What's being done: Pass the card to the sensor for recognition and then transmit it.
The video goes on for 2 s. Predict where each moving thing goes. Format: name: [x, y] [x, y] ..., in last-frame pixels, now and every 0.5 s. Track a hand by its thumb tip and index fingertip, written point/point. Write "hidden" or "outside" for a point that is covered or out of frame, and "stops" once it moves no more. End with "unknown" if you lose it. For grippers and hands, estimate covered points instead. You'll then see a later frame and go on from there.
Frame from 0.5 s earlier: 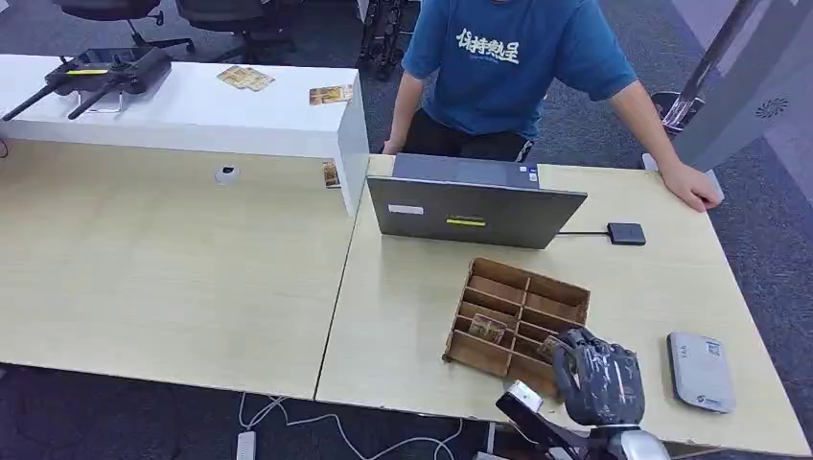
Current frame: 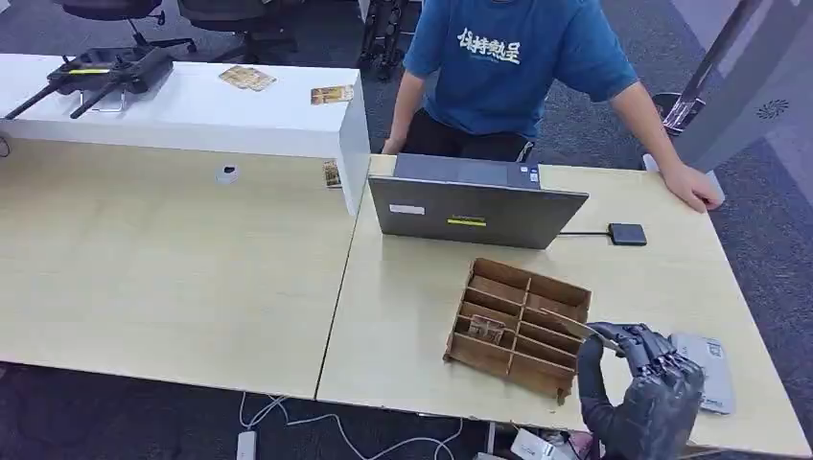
gold printed card: [581, 329] [671, 334] [725, 317] [727, 244] [670, 166]
dark gloved robot hand: [594, 339]/[593, 327] [699, 356]/[696, 341] [754, 342]/[752, 329] [754, 266]/[755, 252] [687, 177]/[692, 162]
human hand on the left: [399, 152]/[386, 160] [395, 151]/[382, 159] [406, 150]/[391, 158] [416, 140]/[400, 148] [419, 136]/[405, 145]
human hand on the right: [677, 192]/[705, 211] [675, 192]/[700, 211] [685, 206]/[706, 214] [645, 174]/[664, 169] [601, 138]/[625, 129]

